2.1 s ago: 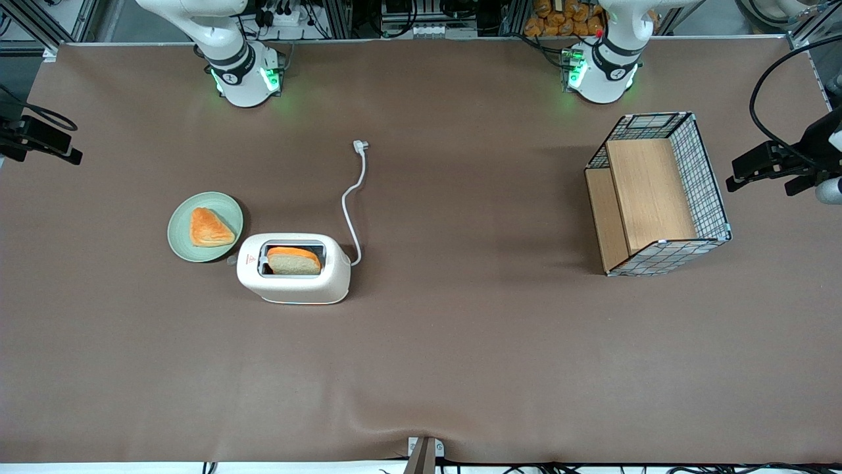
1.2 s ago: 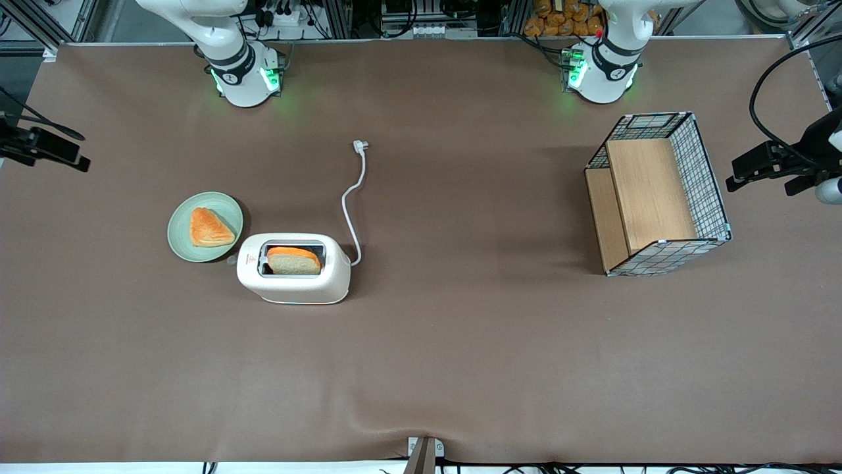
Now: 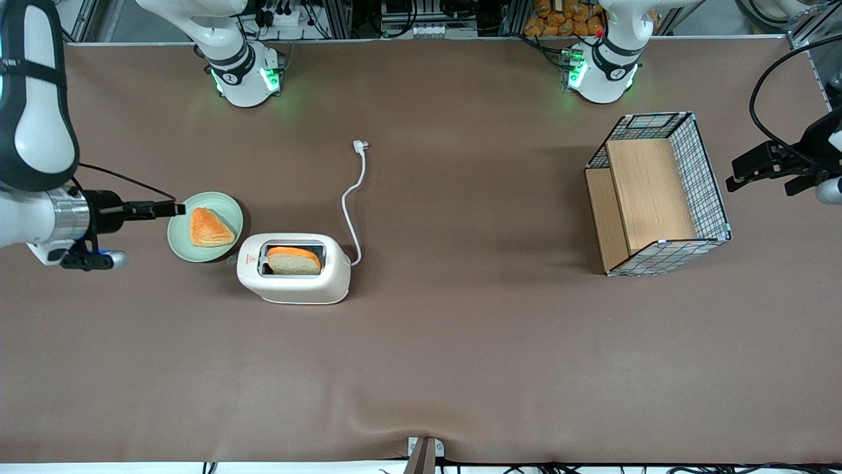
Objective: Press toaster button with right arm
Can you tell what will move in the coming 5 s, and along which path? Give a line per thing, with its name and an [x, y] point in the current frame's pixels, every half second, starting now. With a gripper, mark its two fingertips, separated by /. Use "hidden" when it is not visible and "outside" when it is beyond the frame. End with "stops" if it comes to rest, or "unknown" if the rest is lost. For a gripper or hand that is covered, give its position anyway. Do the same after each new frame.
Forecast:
gripper: [162, 209]/[184, 208] [204, 228]/[208, 227] [227, 246]/[227, 245] [228, 253]/[228, 253] [229, 256]/[229, 256] [233, 257]/[233, 257] [238, 260]/[238, 259] stops

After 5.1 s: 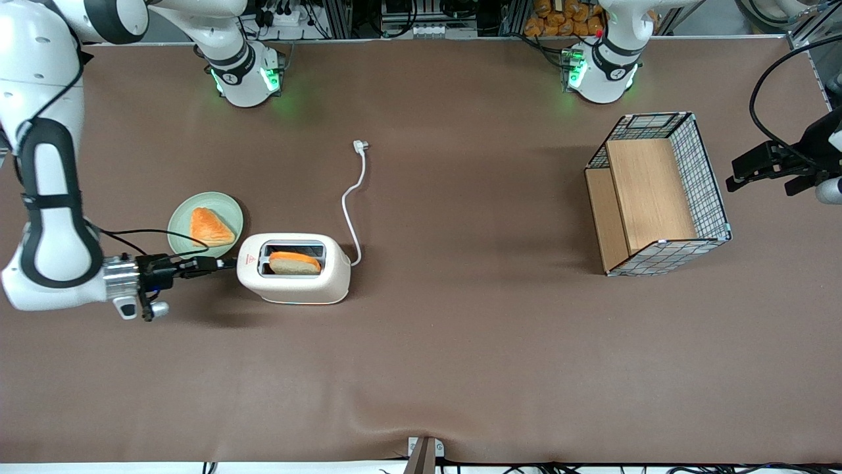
gripper: [234, 262]/[234, 262] [200, 258]/[200, 257] [170, 262]/[182, 255] [102, 251]/[133, 238] [71, 255]/[110, 244] [73, 229]/[116, 220] [93, 212]/[138, 206] [59, 192]/[106, 190] [44, 171]/[92, 173] [41, 159]/[89, 161] [32, 158]/[83, 161]

